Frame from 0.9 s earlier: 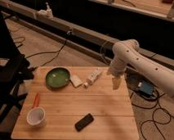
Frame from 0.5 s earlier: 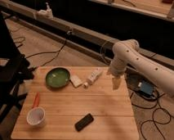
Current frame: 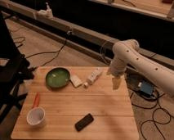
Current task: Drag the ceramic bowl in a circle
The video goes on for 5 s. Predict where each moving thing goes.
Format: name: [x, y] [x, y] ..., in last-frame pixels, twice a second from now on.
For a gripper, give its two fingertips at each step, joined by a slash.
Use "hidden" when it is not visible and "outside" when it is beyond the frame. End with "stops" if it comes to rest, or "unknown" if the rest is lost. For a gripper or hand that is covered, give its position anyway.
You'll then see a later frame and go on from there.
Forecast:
green ceramic bowl: [58, 78] [58, 78] [58, 78] [58, 78] [58, 78] [58, 78] [58, 78] [58, 78] [58, 78] [59, 77] [64, 77]
robot's right gripper: [114, 90]/[108, 76] [115, 90]/[108, 75] [105, 82]/[98, 67] [91, 84]/[83, 69] [91, 84]/[84, 69] [82, 84]/[74, 70] [73, 87]/[65, 74] [67, 90]/[58, 78] [65, 90]/[59, 82] [65, 86]/[64, 84] [71, 85]/[70, 84]

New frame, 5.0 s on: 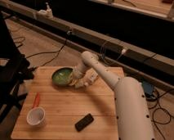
green ceramic bowl: [64, 77] [70, 75] [61, 74] [54, 79] [64, 77] [64, 75] [56, 77] [57, 78] [66, 76] [63, 74] [56, 79]
robot's right gripper: [71, 85]/[70, 84] [75, 83]/[75, 82] [67, 81]/[66, 81] [62, 87]/[61, 86] [75, 87]/[74, 87] [73, 82]/[72, 81] [62, 82]/[61, 82] [67, 89]/[67, 88] [75, 84]/[75, 83] [71, 78]/[70, 77] [63, 84]/[62, 84]

